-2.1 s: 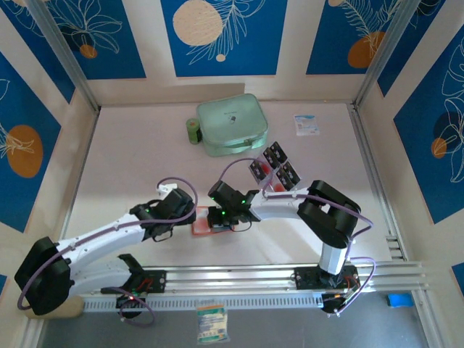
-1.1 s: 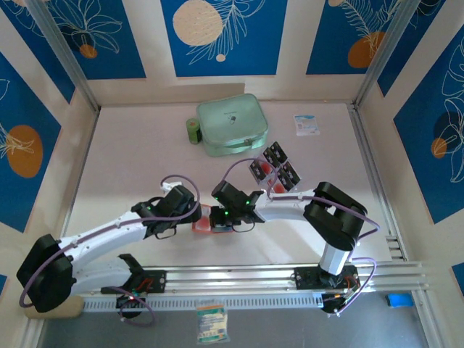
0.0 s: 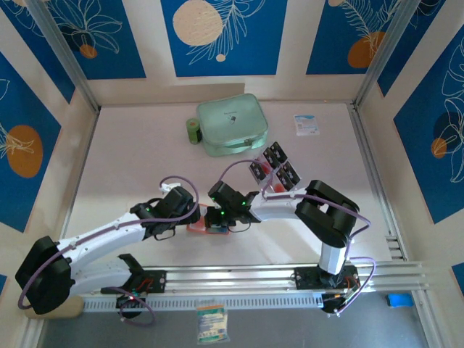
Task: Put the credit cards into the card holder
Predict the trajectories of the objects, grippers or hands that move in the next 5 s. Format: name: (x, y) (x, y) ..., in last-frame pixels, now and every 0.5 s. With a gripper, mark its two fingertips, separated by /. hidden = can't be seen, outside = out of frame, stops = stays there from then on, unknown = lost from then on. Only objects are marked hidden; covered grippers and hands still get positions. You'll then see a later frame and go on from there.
robot's left gripper: (170, 212)/(193, 210) (171, 212)/(194, 209) (182, 204)/(203, 202) (197, 206)/(215, 206) (193, 216)/(212, 215) (193, 216)/(212, 216) (194, 216)/(210, 216) (195, 215)/(209, 215) (195, 215)/(208, 215) (195, 215)/(207, 215) (191, 216)/(207, 216)
robot's right gripper: (208, 223)/(208, 223) (208, 219)/(209, 219) (222, 210)/(223, 210) (224, 209)/(224, 209) (225, 212)/(226, 212) (219, 212)/(220, 212) (220, 212)/(221, 212) (218, 211)/(227, 213) (216, 211)/(226, 213) (215, 209)/(224, 212) (214, 209)/(222, 212)

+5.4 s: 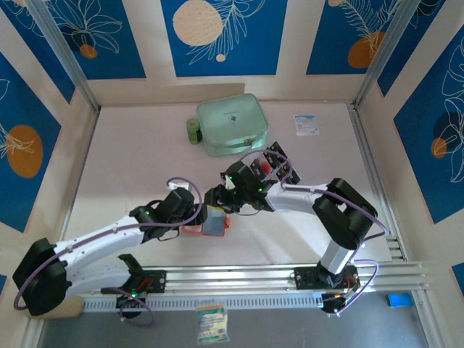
robot's left gripper: (182, 210)/(202, 210) (172, 209)/(192, 208) (170, 217)/(191, 216) (171, 221)/(191, 220) stops
robot's right gripper: (205, 203)/(213, 206) (190, 203)/(199, 207) (190, 206)/(198, 210) (197, 198)/(206, 201) (223, 218)/(235, 217) (235, 217)/(236, 217) (237, 213)/(244, 213) (260, 182)/(270, 181) (262, 165)/(271, 164) (258, 165)/(265, 164) (260, 167)/(266, 165)

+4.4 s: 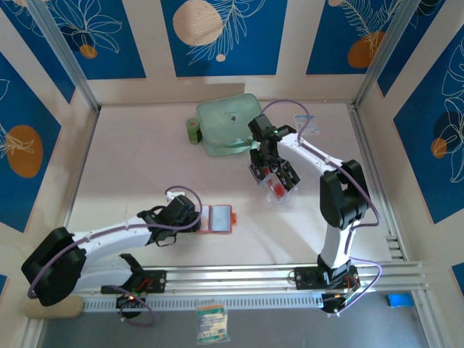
black credit card: (257, 170) (257, 170) (256, 170) (251, 168) (245, 165) (224, 191) (213, 208) (213, 211) stops
robot's right gripper: (259, 166)/(267, 164) (259, 166)/(266, 164) (258, 168)/(261, 167) (258, 167)/(258, 167) (255, 155)/(255, 155) (228, 192)/(228, 192) (218, 207)/(218, 207) stops

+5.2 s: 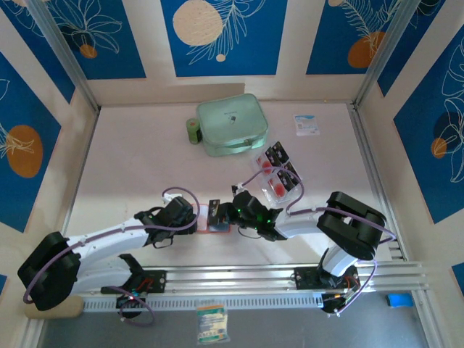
robot's right gripper: (219, 209)/(219, 209) (217, 208)/(217, 208) (217, 209)/(217, 209) (218, 210)/(218, 210) (218, 212)/(219, 212) (217, 213)/(218, 213) (217, 213)/(217, 213) (215, 214)/(215, 214) stops

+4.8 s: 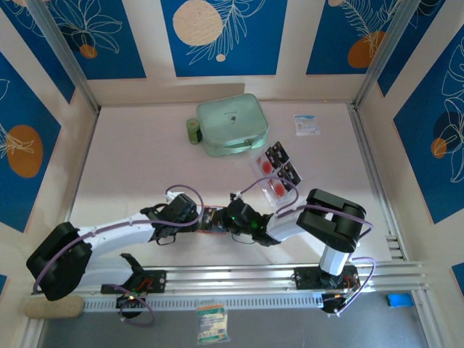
orange card holder: (206, 219) (204, 219) (203, 219) (202, 219) (201, 218) (203, 218) (204, 218) (206, 218) (210, 217) (214, 216) (215, 215)
robot's right gripper: (214, 216)/(214, 217) (212, 216)/(212, 216) (214, 217)/(214, 217) (210, 216)/(210, 216) (205, 214)/(209, 216) (209, 208)/(218, 211) (223, 208)/(235, 208) (235, 212)/(236, 212) (239, 205)/(243, 205) (231, 202)/(232, 202) (220, 207)/(220, 207)

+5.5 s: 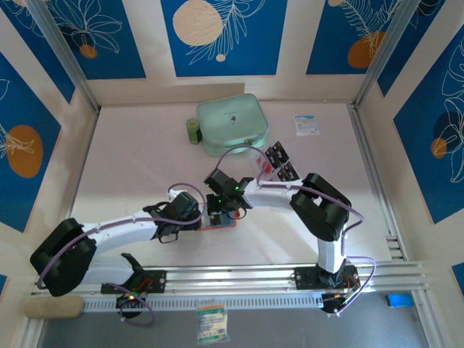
black credit card: (213, 214) (212, 214) (209, 215) (206, 215) (205, 215) stops
robot's right gripper: (213, 208)/(213, 208) (216, 206)/(216, 206) (218, 217)/(218, 217) (213, 216)/(213, 216) (217, 208)/(217, 208) (215, 210)/(215, 210) (210, 212)/(210, 212) (211, 208)/(211, 208) (212, 213)/(212, 213) (209, 213)/(210, 213) (222, 203)/(231, 202)

